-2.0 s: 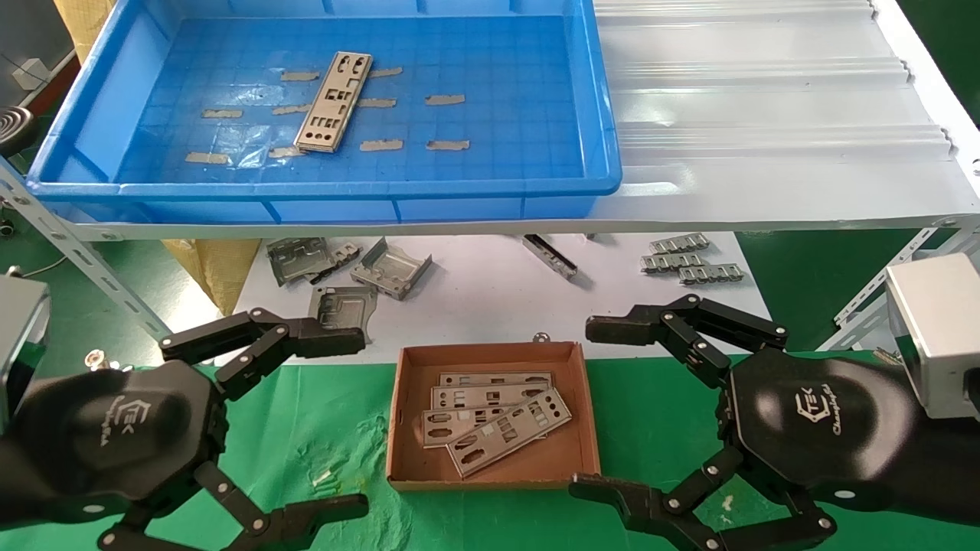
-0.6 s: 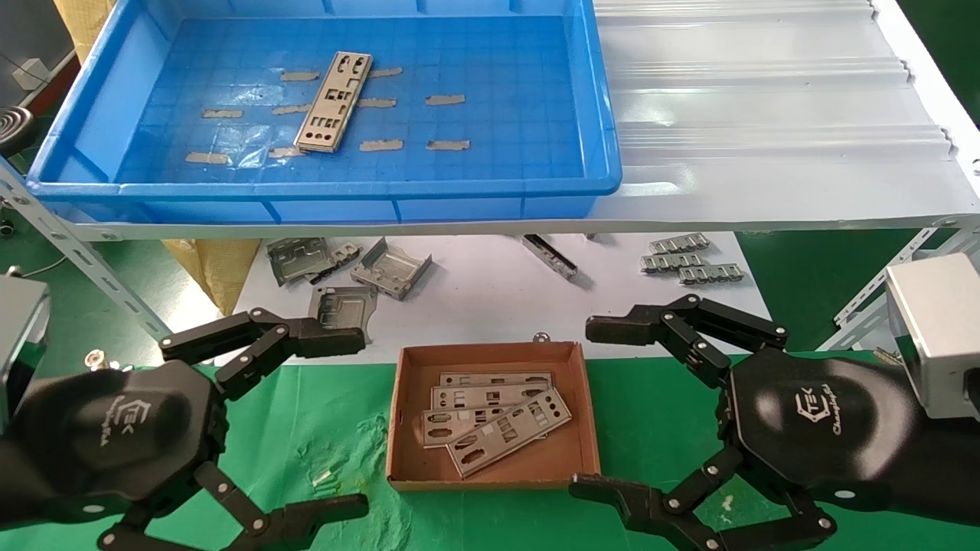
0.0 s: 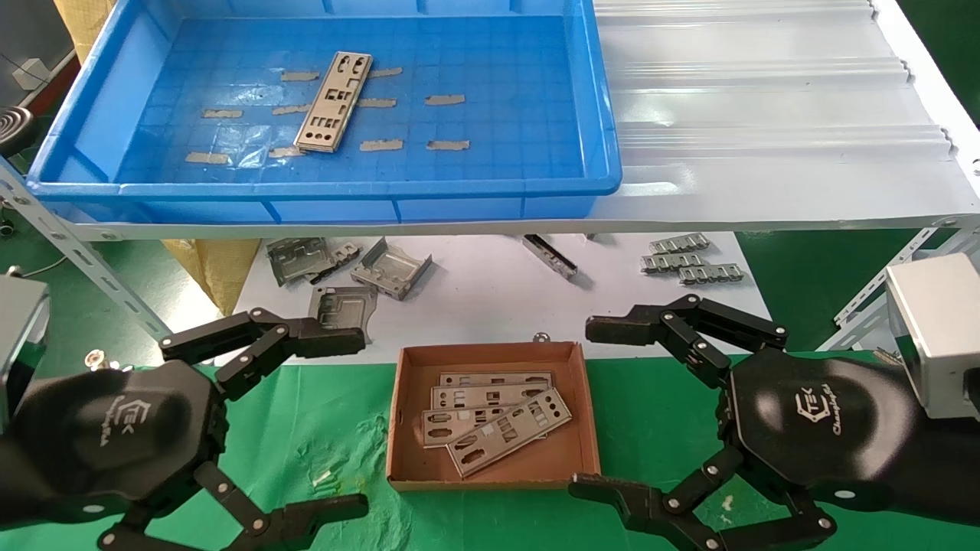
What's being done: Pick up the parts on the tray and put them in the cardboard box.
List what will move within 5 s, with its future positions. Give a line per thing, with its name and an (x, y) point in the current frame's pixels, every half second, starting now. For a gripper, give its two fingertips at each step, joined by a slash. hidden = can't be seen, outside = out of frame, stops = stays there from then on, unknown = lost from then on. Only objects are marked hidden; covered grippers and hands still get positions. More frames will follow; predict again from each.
robot's left gripper: (344, 491)/(344, 358) (344, 491)/(344, 358) (344, 491)/(344, 358) (344, 490)/(344, 358) (353, 347)/(337, 245) (378, 99)/(338, 53) (369, 97)/(323, 64) (350, 81)/(298, 54) (364, 87)/(313, 60) (380, 98)/(333, 72) (380, 100)/(347, 80)
robot's right gripper: (631, 474)/(634, 349) (625, 464)/(628, 354) (612, 437)/(615, 372) (607, 412)/(608, 392) (606, 405)/(607, 399) (606, 405)/(607, 399) (606, 405)/(607, 399) (606, 407)/(607, 397) (608, 424)/(611, 382) (619, 454)/(623, 360) (629, 471)/(633, 350)

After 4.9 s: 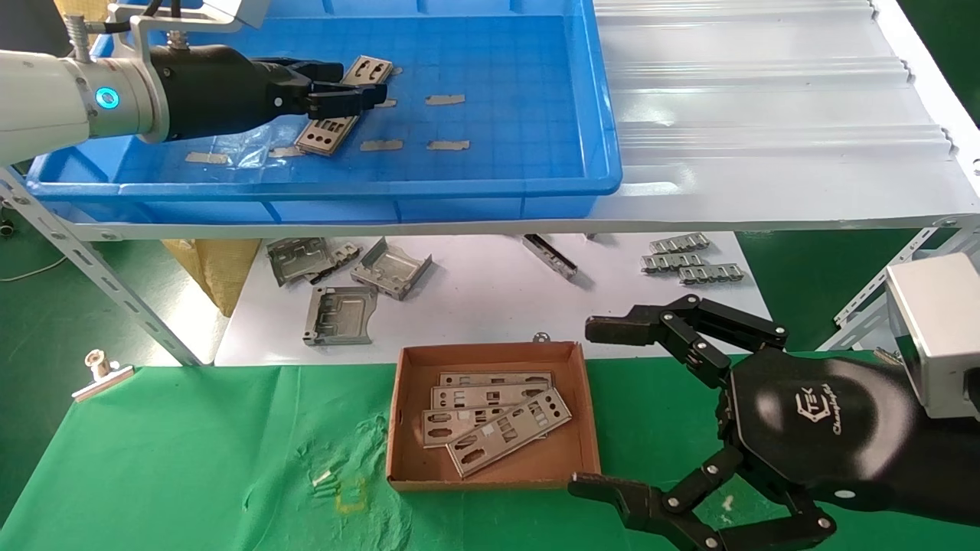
perforated metal plate: (343, 104) (336, 87) (331, 70) (335, 48) (373, 73) (403, 209) (434, 337) (474, 381) (485, 395) (482, 406) (482, 406)
robot's left gripper: (381, 100)/(344, 78) (372, 87)/(352, 75) (362, 59)/(344, 46) (367, 38)/(349, 21) (413, 42)/(397, 21) (426, 180)/(420, 149) (450, 365)/(452, 334) (494, 380)/(493, 355) (511, 405)/(509, 380) (522, 408)/(515, 368) (527, 394)/(512, 333)

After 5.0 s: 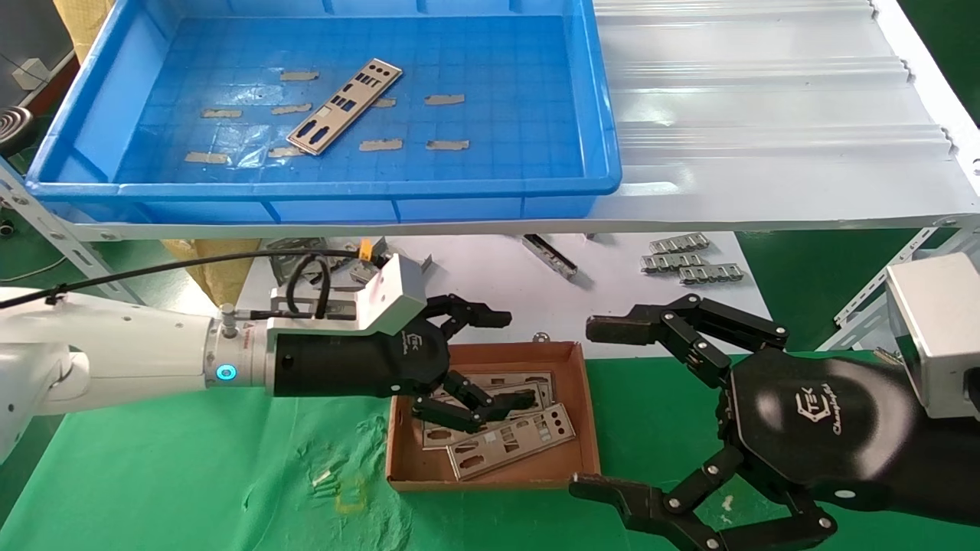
robot's left gripper: (527, 394)/(512, 333) (511, 388)/(493, 319) (472, 376)/(454, 303) (421, 386)/(405, 300) (367, 441)/(360, 328) (340, 509)/(342, 369) (342, 498)/(343, 362) stops

